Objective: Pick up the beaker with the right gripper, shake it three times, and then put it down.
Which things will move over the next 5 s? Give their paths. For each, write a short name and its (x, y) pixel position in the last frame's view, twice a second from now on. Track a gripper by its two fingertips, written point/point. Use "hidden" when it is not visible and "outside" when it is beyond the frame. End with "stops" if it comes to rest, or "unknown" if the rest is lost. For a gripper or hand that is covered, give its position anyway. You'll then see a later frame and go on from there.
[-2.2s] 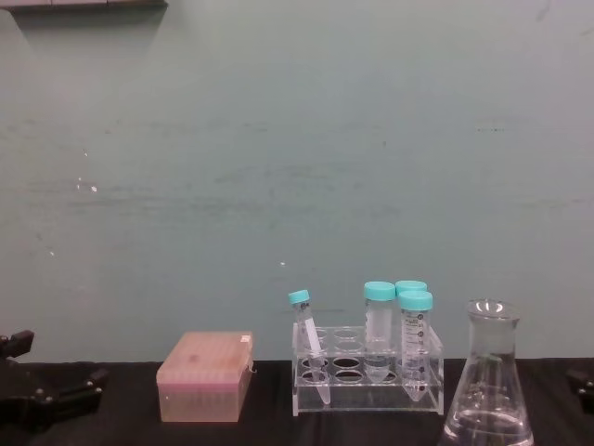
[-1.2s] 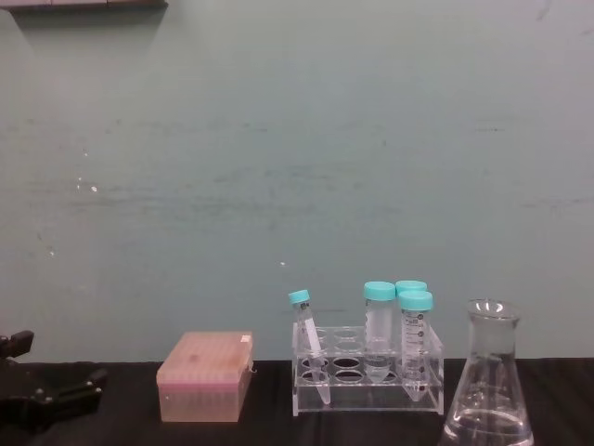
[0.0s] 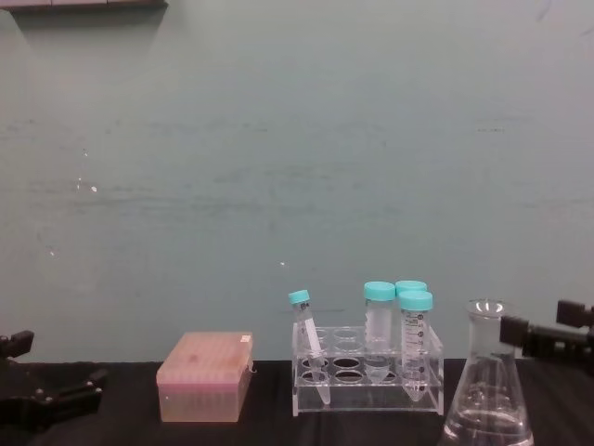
clear glass conical flask with liquid: (489, 390) (489, 390) (489, 390) (489, 390) (489, 390) (489, 390) (489, 390) (489, 390) (485, 381) (474, 365) (461, 348)
robot's right gripper: (504, 343)/(558, 325) (475, 371)/(530, 347) (462, 365)/(519, 342) (453, 364)/(510, 342) (448, 364)/(505, 341) (452, 362)/(500, 343) (464, 357)/(490, 347) (464, 357)/(490, 347) (461, 343)/(487, 333) (467, 315)/(494, 311) (489, 279)/(504, 304)

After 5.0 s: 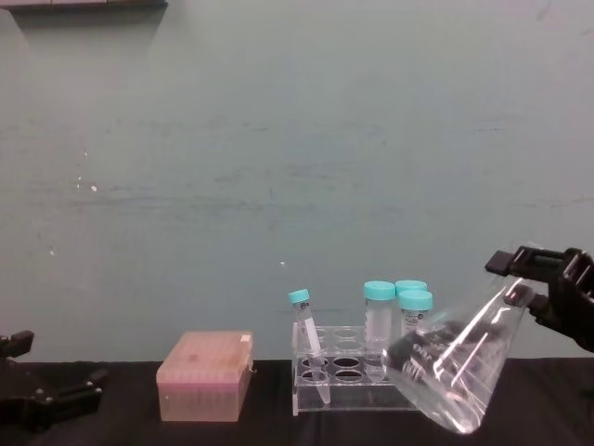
clear glass conical flask with liquid: (461, 348) (472, 345) (513, 335) (561, 309) (549, 324) (520, 352) (516, 360) (518, 363) (519, 366) (520, 367) (503, 356)
robot's right gripper: (489, 279)/(504, 304) (499, 284)/(511, 313) (484, 284)/(509, 264) (510, 301)/(526, 266) (503, 297)/(522, 265) (481, 298)/(507, 284) (487, 315)/(514, 303) (487, 315)/(513, 303) (487, 314)/(513, 302) (487, 314)/(513, 302) (481, 284)/(506, 285)

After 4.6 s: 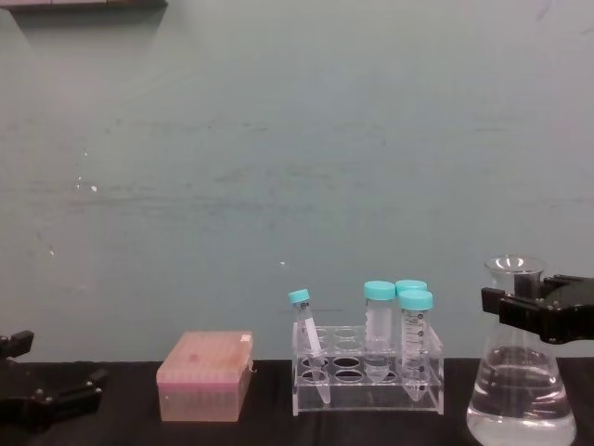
clear glass conical flask with liquid: (520, 367) (499, 353) (479, 339) (531, 314) (584, 288) (566, 330) (538, 368) (536, 376) (517, 366) (493, 345) (501, 343)
robot's right gripper: (487, 314)/(513, 302) (483, 269)/(507, 276) (507, 264)/(523, 292) (521, 288)/(545, 268) (563, 282)/(575, 245) (532, 281)/(555, 261) (507, 321)/(532, 312) (505, 325)/(530, 316) (505, 324)/(530, 315) (511, 260)/(526, 285) (514, 263)/(527, 291)

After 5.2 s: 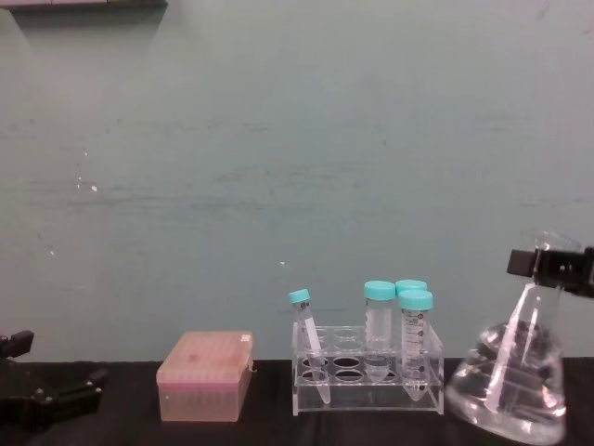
clear glass conical flask with liquid: (517, 355) (590, 335) (574, 337) (558, 344) (544, 355) (534, 356) (523, 358) (514, 361) (510, 372) (506, 380) (500, 382)
robot's right gripper: (511, 278)/(532, 289) (541, 317)/(556, 285) (542, 313)/(558, 280) (526, 280)/(549, 276) (521, 290)/(544, 286) (522, 289)/(544, 285) (513, 285)/(536, 282) (487, 300)/(511, 294) (480, 321)/(505, 313) (476, 332)/(501, 324) (469, 333)/(493, 324)

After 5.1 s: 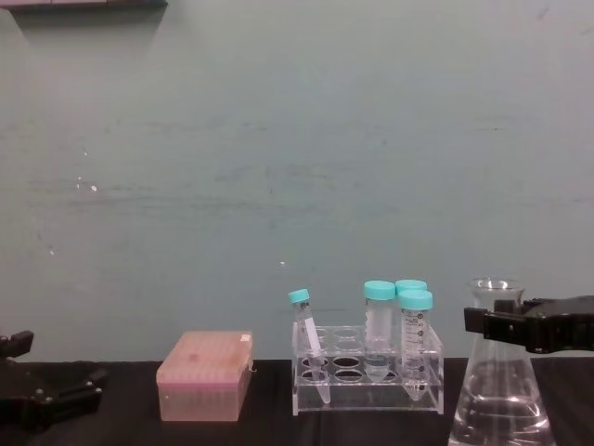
clear glass conical flask with liquid: (499, 382) (492, 384) (489, 386) (486, 386) (486, 386) (486, 387) (485, 387) (485, 387) (485, 387) (487, 388) (493, 389)
robot's right gripper: (469, 334)/(493, 326) (461, 342)/(485, 333) (457, 348)/(481, 338) (454, 348)/(478, 338) (454, 348)/(477, 339) (455, 352)/(479, 342) (453, 353)/(477, 343) (454, 354)/(477, 344) (454, 354)/(477, 345) (454, 355)/(477, 345) (444, 361)/(487, 343)

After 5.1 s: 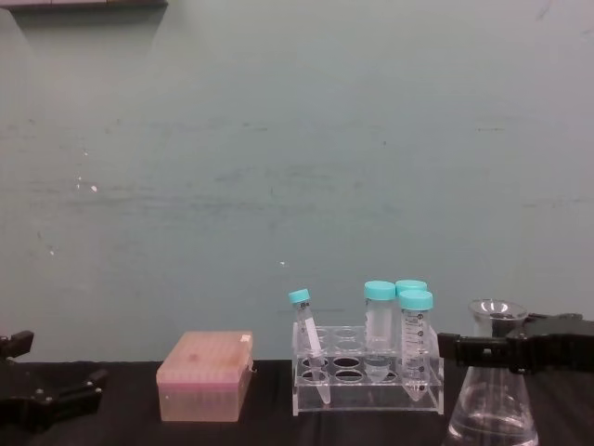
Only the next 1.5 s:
robot's right gripper: (442, 362)/(490, 342) (441, 351)/(492, 330) (472, 262)/(529, 253) (562, 322)/outside

